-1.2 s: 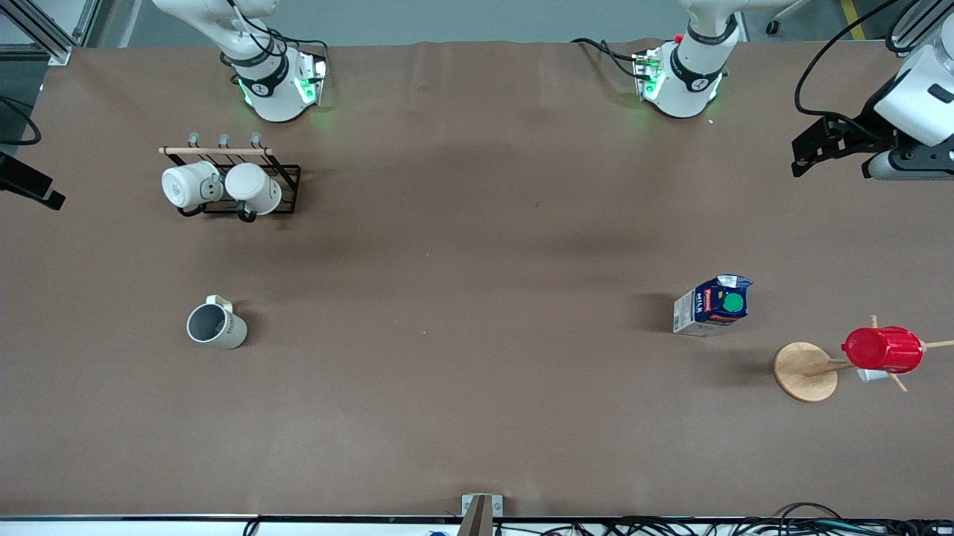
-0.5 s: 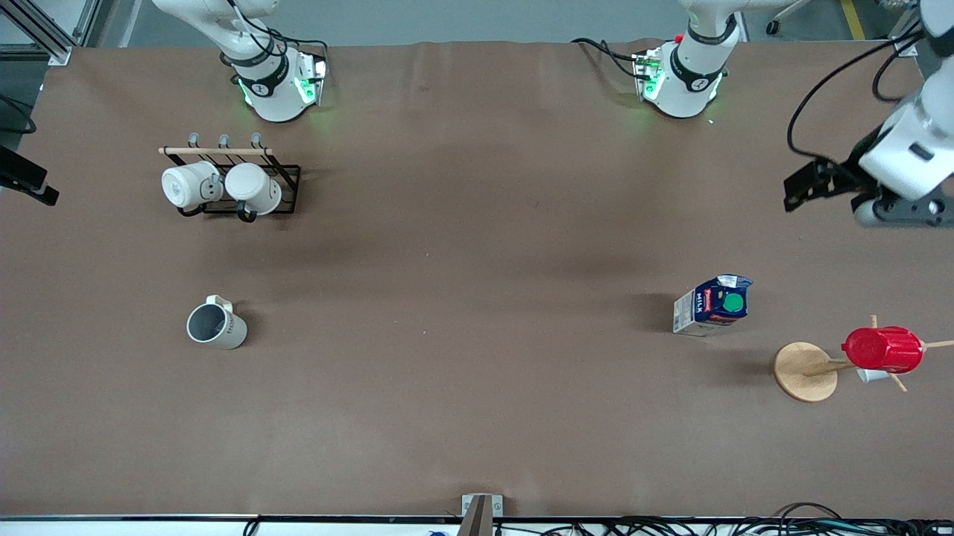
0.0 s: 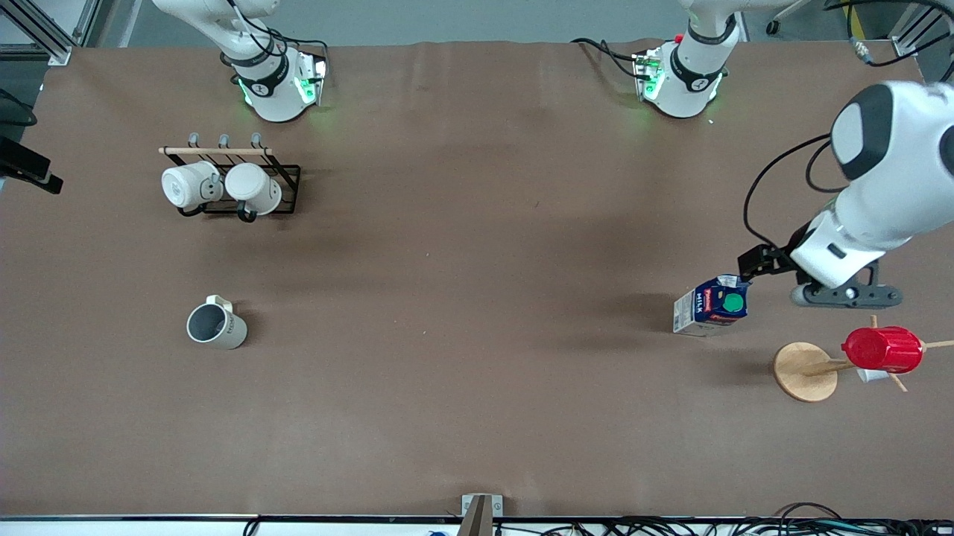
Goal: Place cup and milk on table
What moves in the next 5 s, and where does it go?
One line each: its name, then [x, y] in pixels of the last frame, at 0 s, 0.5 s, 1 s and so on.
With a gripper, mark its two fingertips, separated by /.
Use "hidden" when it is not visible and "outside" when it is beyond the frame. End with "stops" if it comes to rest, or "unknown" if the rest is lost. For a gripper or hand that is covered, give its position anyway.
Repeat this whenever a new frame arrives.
grey mug: [216, 323] [216, 323] [216, 323] [216, 323] [216, 323] [222, 323] [251, 320] [380, 302] [426, 298] [446, 300] [467, 302]
blue and white milk carton: [711, 305] [711, 305] [711, 305] [714, 309] [718, 314] [704, 313] [702, 311] [703, 311] [695, 312] [685, 312] [674, 313]
robot's left gripper: [746, 278]/[798, 279] [715, 292]/[761, 294] [711, 294]/[743, 296] [717, 300]/[737, 301] [725, 304]/[744, 305] [710, 301]/[730, 302] [710, 298]/[731, 299] [711, 297]/[732, 299] [713, 299]/[734, 300] [711, 299]/[733, 300] [677, 301]/[698, 301]
robot's right gripper: outside/[58, 188] [28, 218]/[86, 219] [121, 302]/[168, 300] [166, 325]/[209, 315] [183, 328]/[219, 317] [199, 327]/[208, 325] [232, 321]/[234, 321] [365, 299]/[367, 299] [443, 290]/[444, 291] [451, 292]/[453, 293] [451, 293]/[452, 293]

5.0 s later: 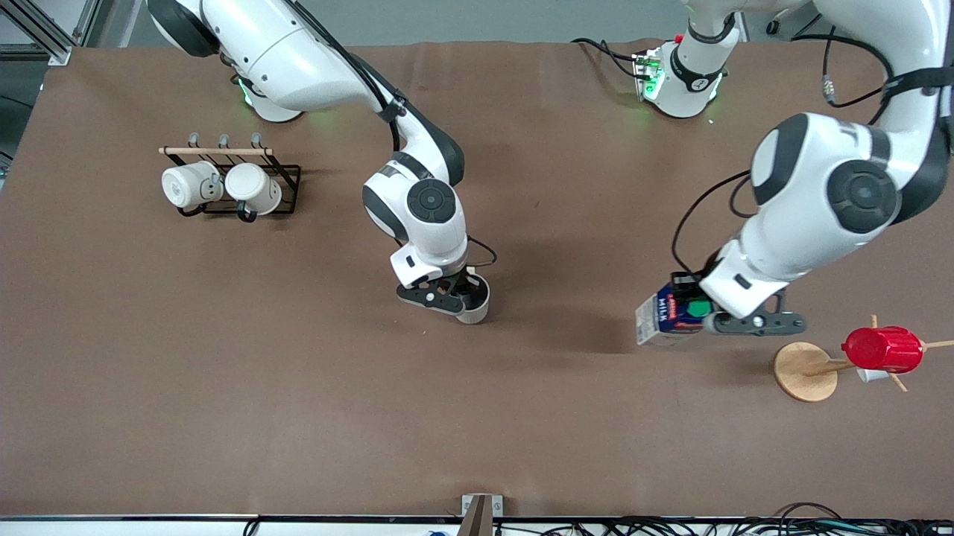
blue and white milk carton: [674, 313] [608, 305] [565, 293] [519, 288] [506, 286] stops
robot's left gripper: [677, 301]/[698, 301] [607, 291]/[627, 290] [557, 281]/[576, 279] [518, 274]/[535, 271] [501, 283]/[518, 279] [494, 279]/[513, 275] [488, 290]/[533, 280] [596, 296]/[648, 284] [711, 284]/[769, 274] [779, 229]/[847, 226] [779, 170]/[843, 171]
robot's right gripper: [451, 293]/[452, 293] [450, 293]/[452, 294] [427, 300]/[447, 306] [327, 298]/[374, 311] [131, 281]/[182, 304] [19, 227]/[76, 244] [23, 214]/[80, 226] [31, 206]/[88, 216] [31, 206]/[88, 215] [25, 193]/[83, 202] [22, 189]/[81, 198]

